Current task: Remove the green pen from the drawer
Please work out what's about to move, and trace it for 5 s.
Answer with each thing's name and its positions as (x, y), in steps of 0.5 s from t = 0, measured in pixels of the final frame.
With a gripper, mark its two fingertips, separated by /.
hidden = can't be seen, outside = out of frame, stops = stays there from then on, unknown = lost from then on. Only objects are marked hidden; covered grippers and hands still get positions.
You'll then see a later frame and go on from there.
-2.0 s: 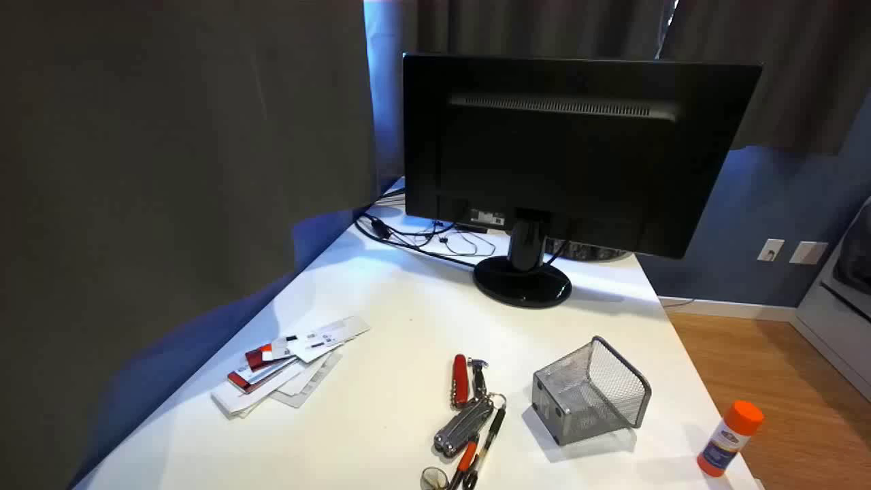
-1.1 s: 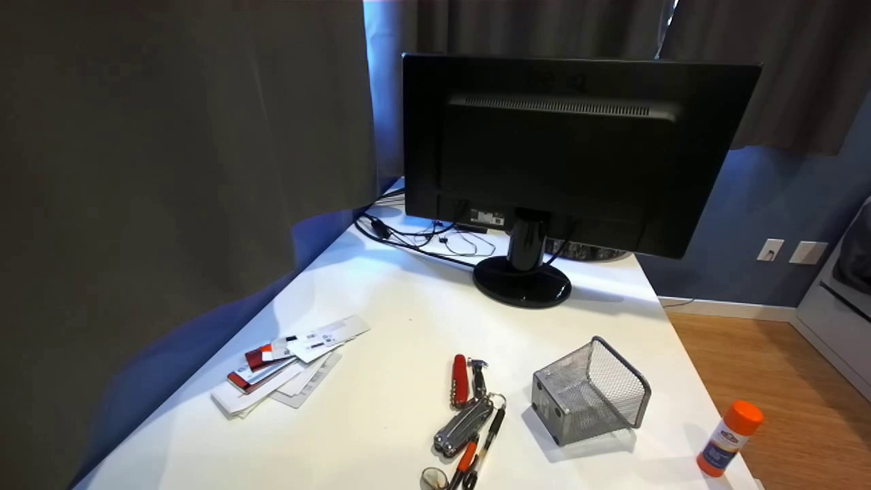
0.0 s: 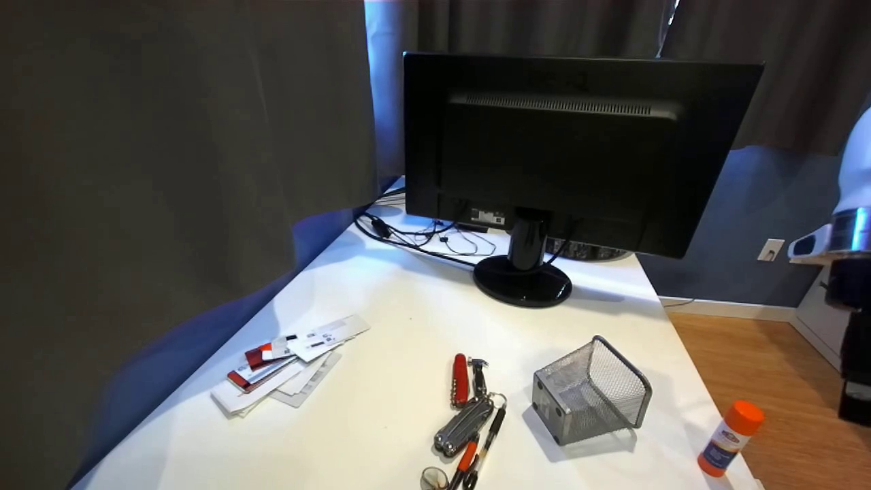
gripper: (861, 418)/(855, 425) (827, 436)/(815, 444) (834, 449)/(825, 459) (826, 489)/outside outside outside outside outside outside outside outside

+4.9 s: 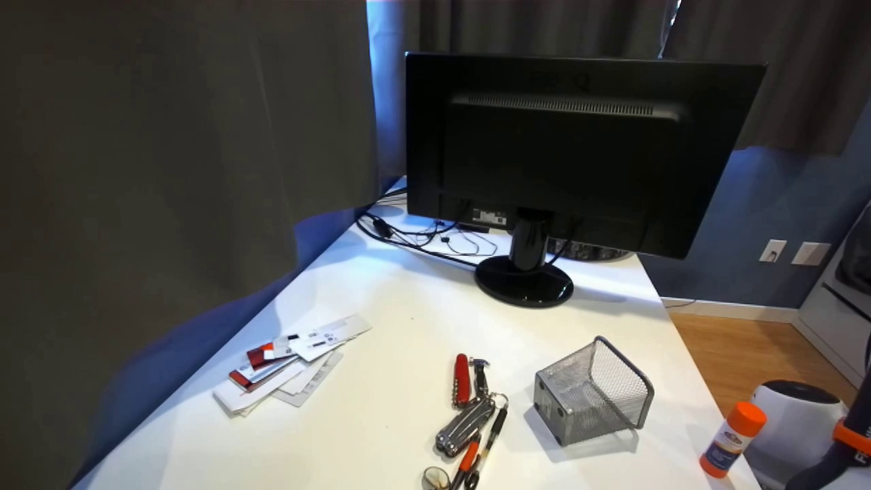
green pen: hidden hidden hidden hidden hidden hidden hidden hidden (789, 489) (794, 482) (800, 470)
gripper: outside outside outside outside outside outside outside outside outside outside (798, 466)/(795, 471)

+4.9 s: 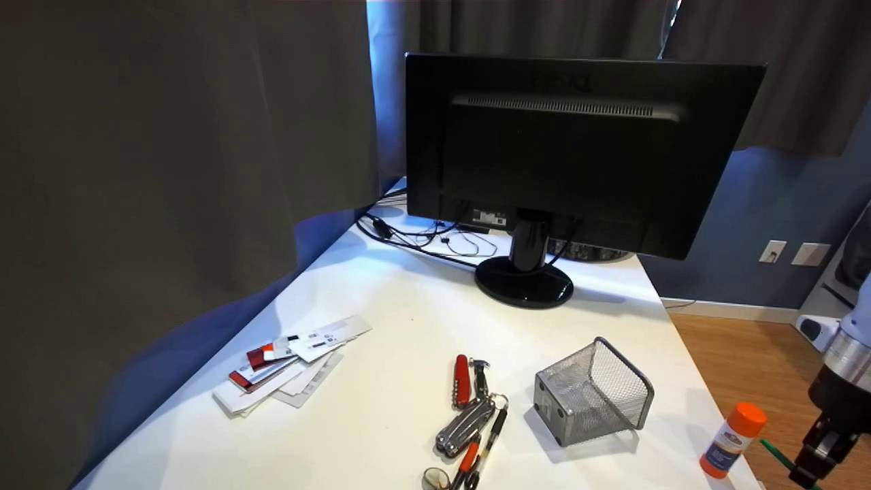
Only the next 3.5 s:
green pen: (800, 475) (796, 437) (786, 410) (750, 383) (707, 378) (684, 388) (679, 393) (680, 394)
gripper: (800, 475)/(797, 479) (783, 423)/(780, 427) (773, 397)/(771, 401) (735, 370)/(733, 374) (696, 364)/(694, 367) (673, 373)/(670, 378) (681, 342)/(670, 363) (758, 319)/(748, 356)

